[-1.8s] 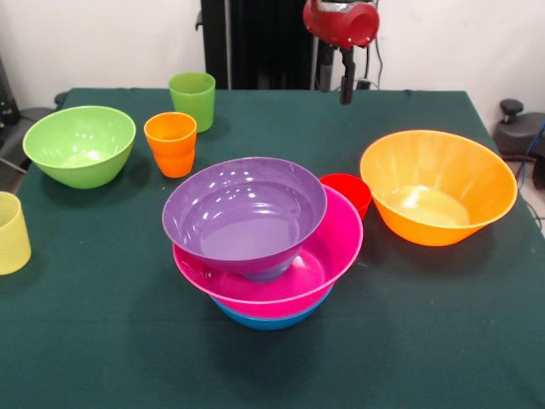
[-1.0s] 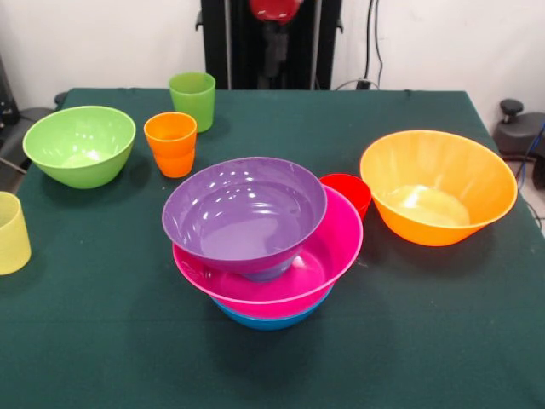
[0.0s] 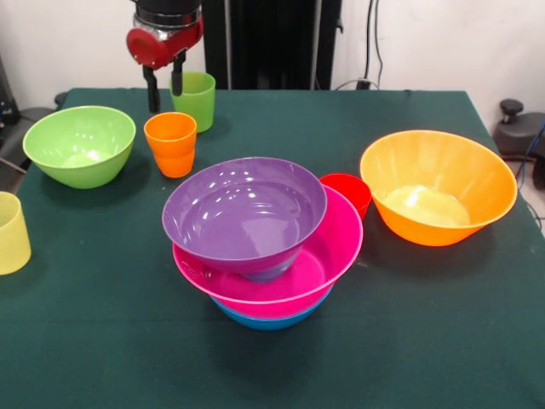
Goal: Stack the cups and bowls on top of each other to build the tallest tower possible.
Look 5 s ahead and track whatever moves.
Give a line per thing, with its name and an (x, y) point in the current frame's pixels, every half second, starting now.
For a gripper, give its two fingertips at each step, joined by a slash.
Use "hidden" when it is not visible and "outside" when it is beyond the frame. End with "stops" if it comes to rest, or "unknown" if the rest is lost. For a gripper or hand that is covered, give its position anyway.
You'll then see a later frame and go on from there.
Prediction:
robot gripper: (154, 111)/(177, 95) (155, 115)/(177, 98) (155, 119)/(177, 102) (156, 125)/(177, 107) (158, 133)/(177, 114) (160, 139)/(178, 119) (160, 140)/(178, 120) (160, 140)/(178, 120) (163, 140)/(181, 121) (172, 141)/(189, 122) (179, 141)/(195, 121)

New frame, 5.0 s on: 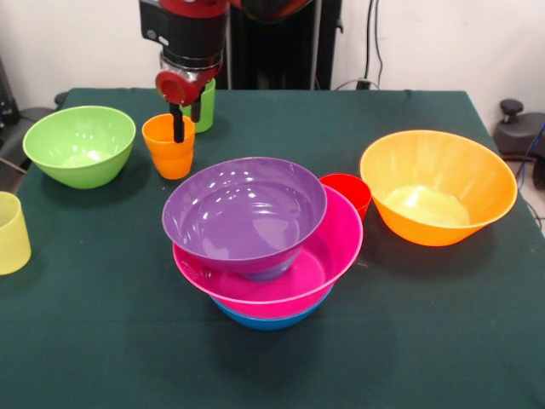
robot gripper: (179, 141)/(195, 121) (179, 141)/(195, 120) (177, 141)/(194, 120) (176, 139)/(193, 119) (170, 133)/(188, 113) (162, 124)/(181, 105) (172, 124)/(191, 106) (179, 134)/(198, 115) (174, 141)/(192, 121) (174, 143)/(192, 124) (170, 146)/(189, 126)

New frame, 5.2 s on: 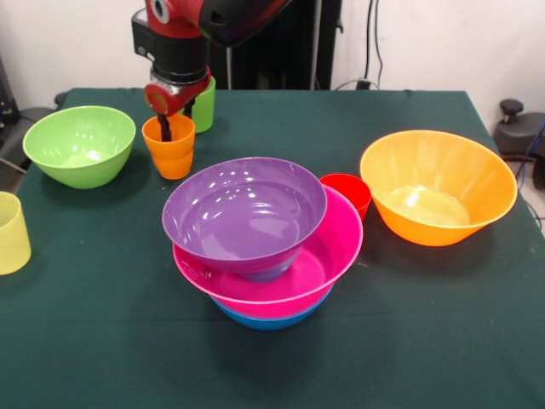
orange cup: (169, 146) (165, 144) (156, 147) (171, 149) (197, 147) (204, 135) (195, 113) (205, 95) (231, 89) (252, 102) (278, 118)
robot gripper: (168, 147)/(187, 128) (162, 151)/(183, 131) (168, 146)/(173, 141) (182, 147)/(186, 142) (207, 146)/(210, 140) (211, 133)/(214, 127) (202, 107)/(205, 102) (210, 87)/(214, 82) (235, 78)/(238, 73) (255, 90)/(257, 85) (279, 107)/(280, 102)

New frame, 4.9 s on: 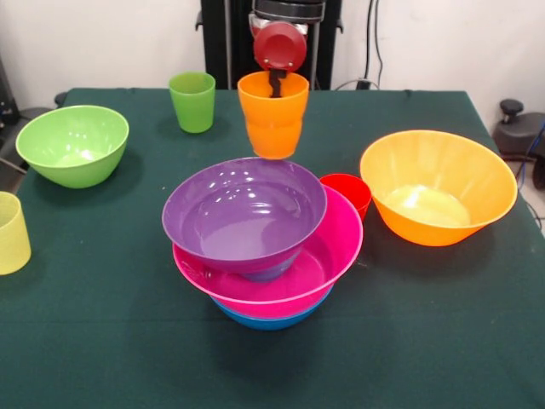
orange cup: (273, 113) (296, 139) (287, 163) (279, 173) (266, 176) (260, 179) (262, 178) (270, 179) (277, 180) (279, 179) (284, 195)
robot gripper: (275, 101)/(276, 96) (295, 129)/(295, 123) (285, 156)/(285, 149) (277, 170)/(277, 163) (263, 177)/(264, 170) (257, 181)/(257, 174) (258, 181)/(259, 174) (267, 179)/(267, 172) (274, 179)/(274, 172) (276, 178)/(276, 171) (279, 185)/(275, 164)

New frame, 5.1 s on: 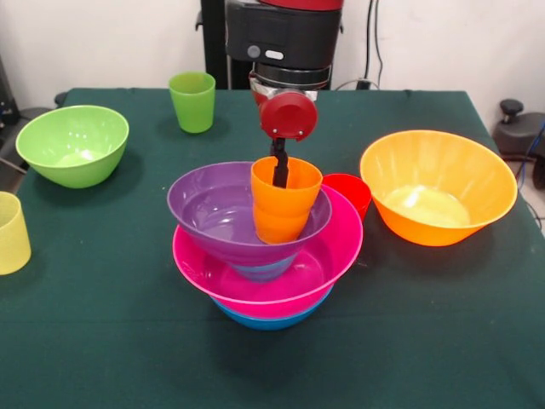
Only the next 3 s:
robot gripper: (279, 187)/(274, 162) (280, 187)/(275, 162) (288, 184)/(282, 159) (303, 169)/(294, 144) (312, 138)/(302, 118) (306, 129)/(295, 109) (284, 118)/(277, 98)

